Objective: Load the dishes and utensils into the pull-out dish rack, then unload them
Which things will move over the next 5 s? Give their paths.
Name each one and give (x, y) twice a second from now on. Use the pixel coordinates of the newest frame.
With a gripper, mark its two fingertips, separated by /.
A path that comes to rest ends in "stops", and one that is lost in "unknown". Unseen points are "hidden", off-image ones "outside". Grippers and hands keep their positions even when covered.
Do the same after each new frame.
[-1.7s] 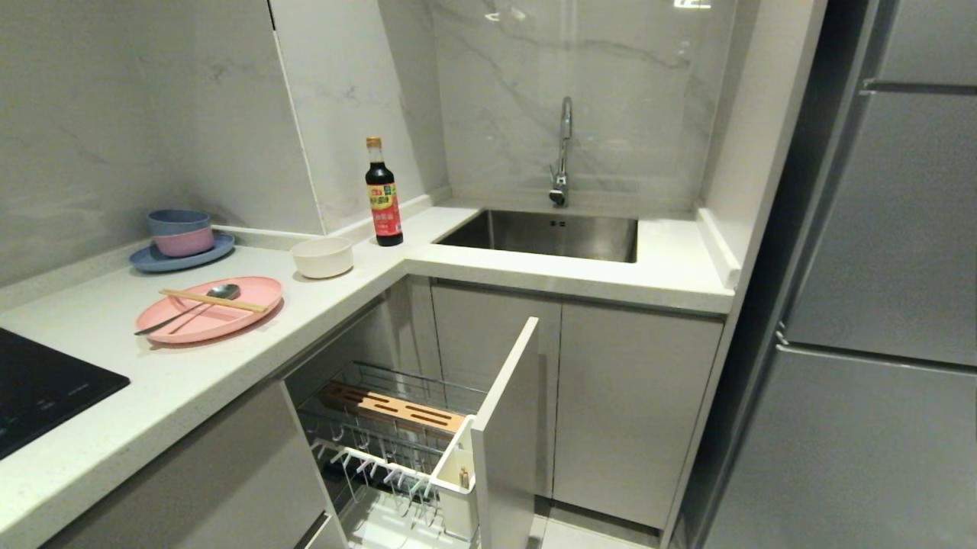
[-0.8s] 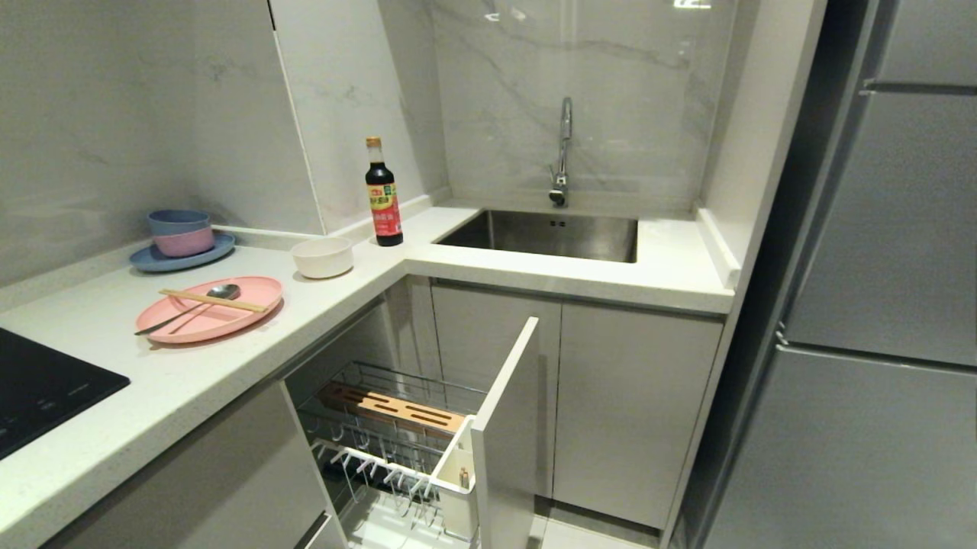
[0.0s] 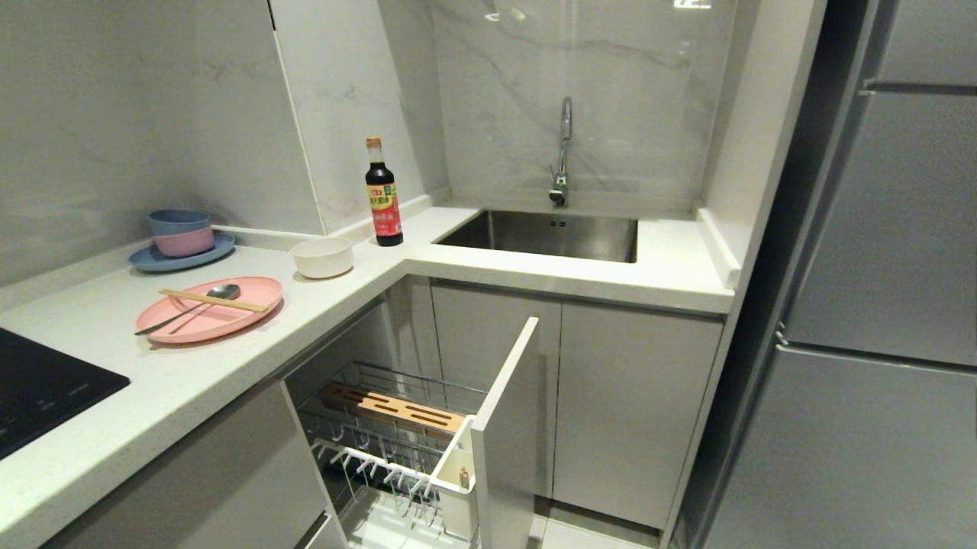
pull-out dish rack drawer: (433, 447) (433, 447) (433, 447) (433, 447) (433, 447) (433, 447) (434, 447) (436, 448) (441, 449) (453, 453) (453, 453)
robot's left gripper: outside outside outside outside (303, 289)/(304, 289) (408, 361)/(408, 361) (441, 386)/(442, 386) (467, 404)/(468, 403) (492, 417)/(493, 417) (507, 423)/(508, 423) (497, 422)/(498, 422)

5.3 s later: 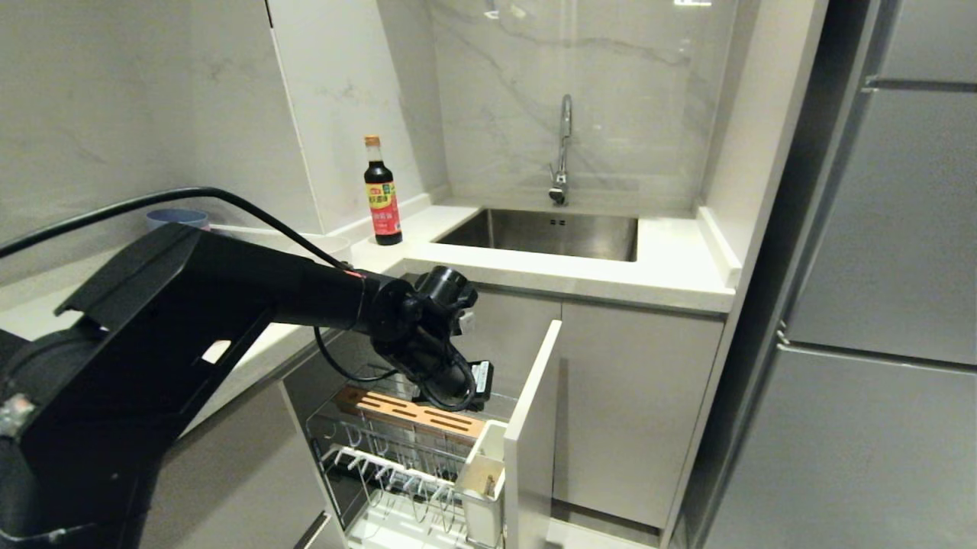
robot's left gripper: (471, 410)/(472, 409) (419, 376)/(420, 376) (341, 309)/(342, 309) (196, 224)/(197, 223) (156, 252)/(157, 251) (182, 287)/(183, 286) (195, 305)/(209, 295) (181, 322)/(228, 291) (178, 329)/(237, 294) (179, 337)/(242, 299) (180, 340)/(245, 302)

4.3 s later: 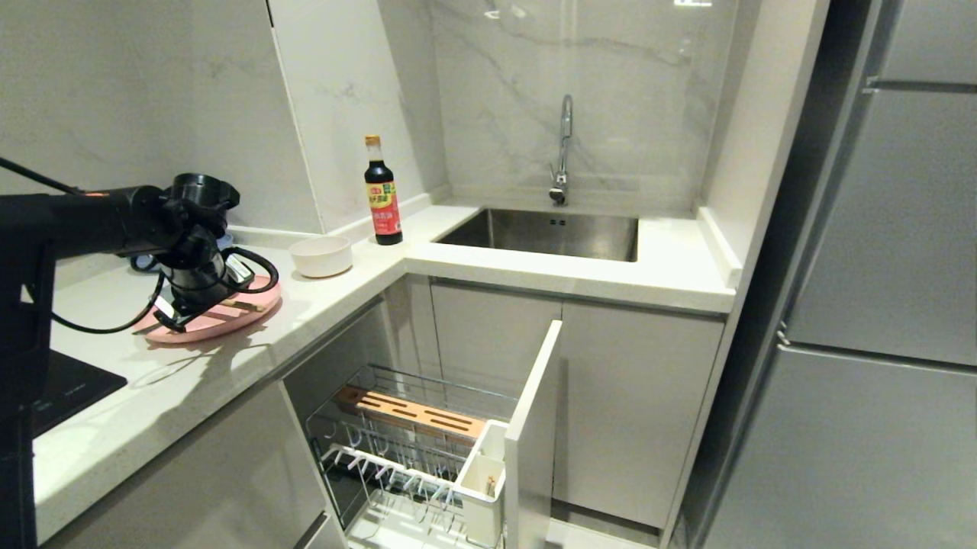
wooden chopsticks: (212, 300) (212, 303) (211, 305) (210, 306) (197, 294) (166, 253) (210, 248) (251, 365) (304, 420) (370, 426) (404, 430)
robot's left gripper: (178, 334)/(240, 297) (179, 339)/(243, 301) (191, 335)/(236, 309) (211, 323)/(217, 320) (194, 307)/(200, 303) (159, 266)/(166, 261) (225, 252)/(233, 246) (282, 385)/(292, 379) (328, 440)/(338, 435) (381, 444)/(388, 440) (404, 448)/(411, 445)

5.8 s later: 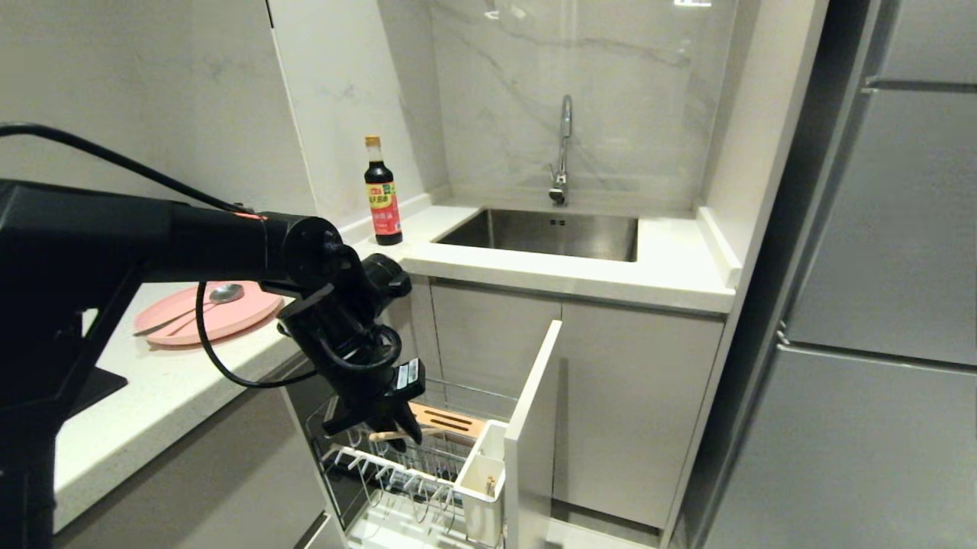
pull-out dish rack drawer: (453, 453) (453, 452) (452, 447) (449, 436) (444, 422) (441, 411) stops
wooden chopsticks: (411, 433) (415, 443) (423, 454) (430, 454) (438, 451) (447, 451) (459, 453) (461, 456) (464, 460) stops
metal spoon: (197, 307) (195, 306) (192, 305) hidden hidden hidden (53, 261) (53, 261) (53, 261) hidden hidden
robot's left gripper: (403, 448)/(410, 444) (409, 452)/(416, 449) (420, 470)/(427, 467) (425, 470)/(431, 467) (434, 466)/(441, 463) (442, 465)/(449, 462) (453, 469)/(459, 466) (452, 469)/(458, 467) (443, 474)/(471, 463) (420, 459)/(476, 438) (389, 407)/(427, 395)

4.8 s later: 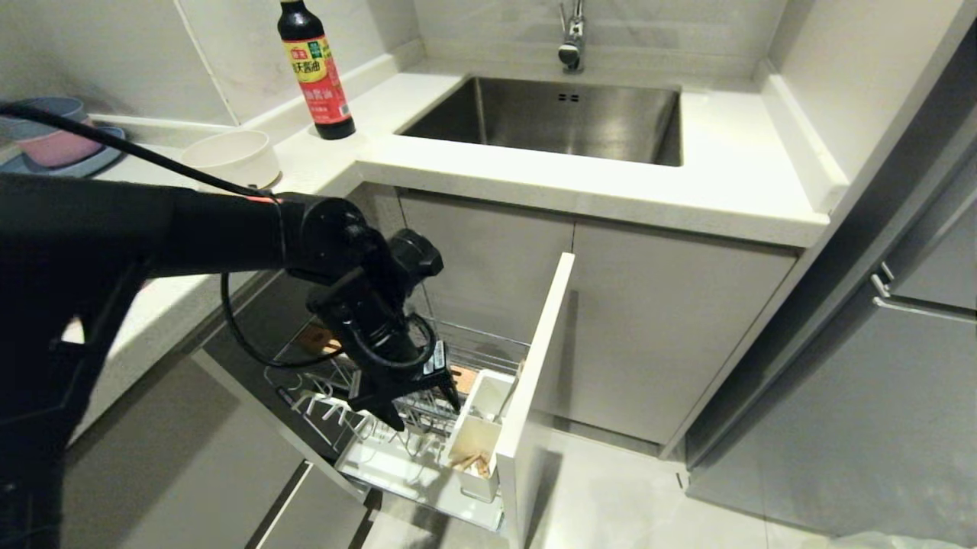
robot's left gripper: (399, 429)/(452, 412) (367, 357)/(369, 357) (218, 234)/(220, 234) (47, 199)/(50, 198) outside outside outside outside/(10, 293) outside/(50, 297) outside/(57, 299) (25, 300)/(28, 300)

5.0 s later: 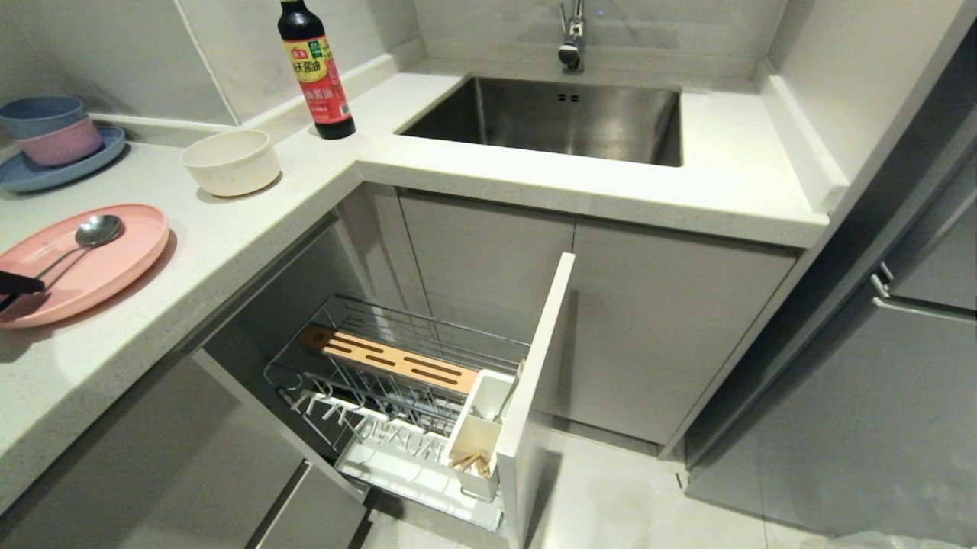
metal spoon: (50, 265) (29, 235) (57, 182) (213, 301) (329, 373) (389, 384) (424, 398) (441, 410) (454, 408) (464, 409) (469, 413)
robot's left gripper: (25, 300)/(28, 300) (8, 271)/(11, 271) (43, 193)/(46, 191) (191, 317)/(194, 316) (316, 393)/(319, 392) (388, 387)/(391, 386) (424, 412)/(427, 412) (436, 433)/(439, 433) (454, 424)/(456, 424) (466, 423)/(469, 423) (474, 422)/(476, 422)

